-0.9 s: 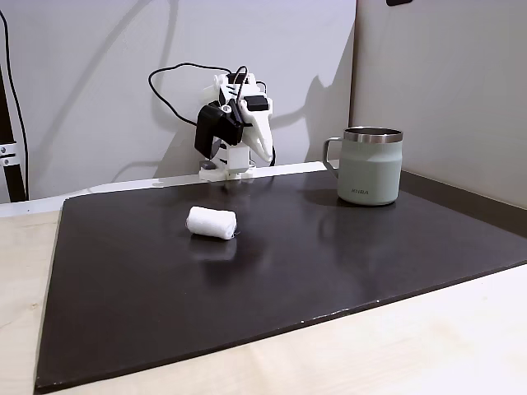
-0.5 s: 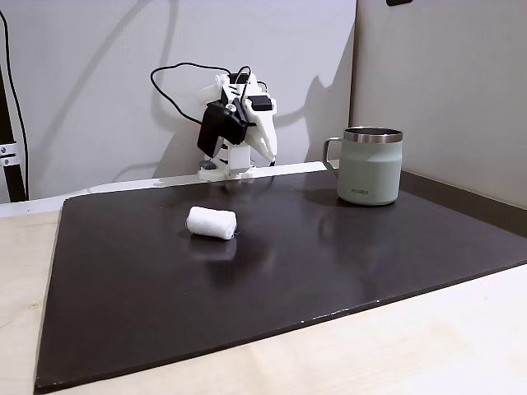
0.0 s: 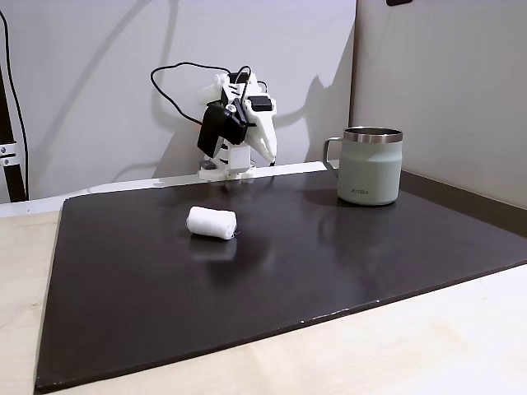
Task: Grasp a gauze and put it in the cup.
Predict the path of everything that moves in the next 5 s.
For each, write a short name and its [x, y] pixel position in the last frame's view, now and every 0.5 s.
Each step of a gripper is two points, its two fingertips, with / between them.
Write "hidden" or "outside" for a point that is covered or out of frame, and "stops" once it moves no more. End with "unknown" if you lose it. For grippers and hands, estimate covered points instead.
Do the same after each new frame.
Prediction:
white gauze roll: [212, 223] [212, 223] [212, 223] [212, 223] [212, 223] [212, 223] [212, 223] [212, 222] [212, 216] [221, 167] [249, 93]
white robot gripper: [275, 160]/[272, 160] [273, 97]/[268, 98] [243, 98]/[252, 105] [214, 99]/[235, 112] [196, 120]/[224, 132] [195, 172]/[224, 171] [195, 217]/[223, 207] [194, 238]/[218, 223] [200, 229]/[214, 218] [209, 180]/[221, 170] [241, 104]/[246, 97]

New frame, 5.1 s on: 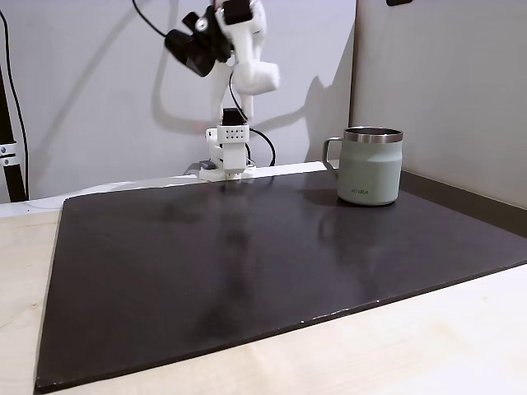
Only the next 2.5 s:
white gauze roll: [256, 77] [301, 81] [347, 84] [362, 105] [368, 115] hidden
white robot gripper: [249, 88]/[252, 82] [299, 91]/[296, 88] [350, 95]/[340, 94] [364, 116]/[353, 113] [378, 123]/[360, 124] [396, 116]/[361, 124]

